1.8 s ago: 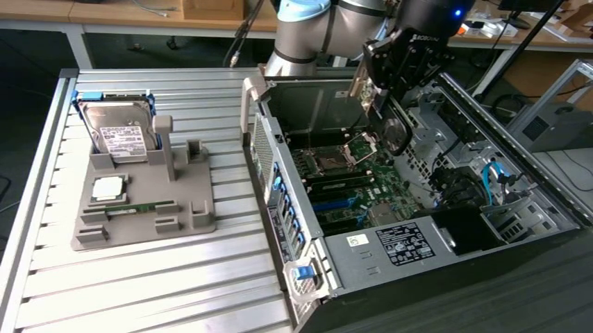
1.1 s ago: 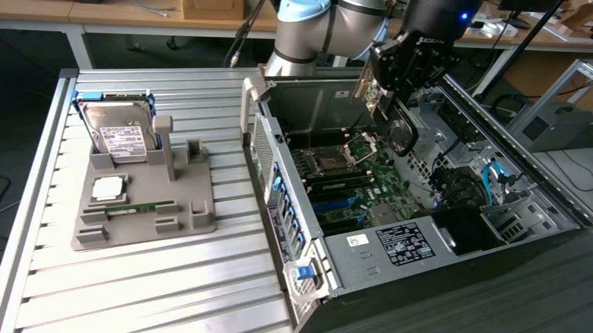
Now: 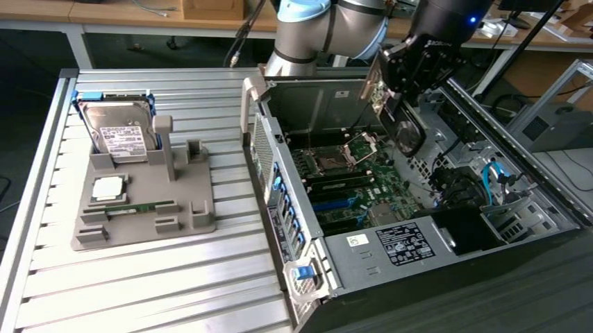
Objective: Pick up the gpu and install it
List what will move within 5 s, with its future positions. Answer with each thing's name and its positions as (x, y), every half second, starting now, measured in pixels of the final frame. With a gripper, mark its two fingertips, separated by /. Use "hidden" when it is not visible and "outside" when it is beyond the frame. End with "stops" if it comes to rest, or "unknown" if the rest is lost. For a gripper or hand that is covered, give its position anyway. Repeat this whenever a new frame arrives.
graphics card with black fan: (396, 114) (398, 114) (400, 114) (402, 114) (404, 115) (406, 117) (408, 117) stops
gripper: (402, 108)/(393, 108) (405, 108)/(396, 109) (408, 109)/(399, 109) (408, 109)/(399, 110) (410, 111)/(401, 112) (412, 113)/(403, 114) (415, 114)/(406, 115) stops

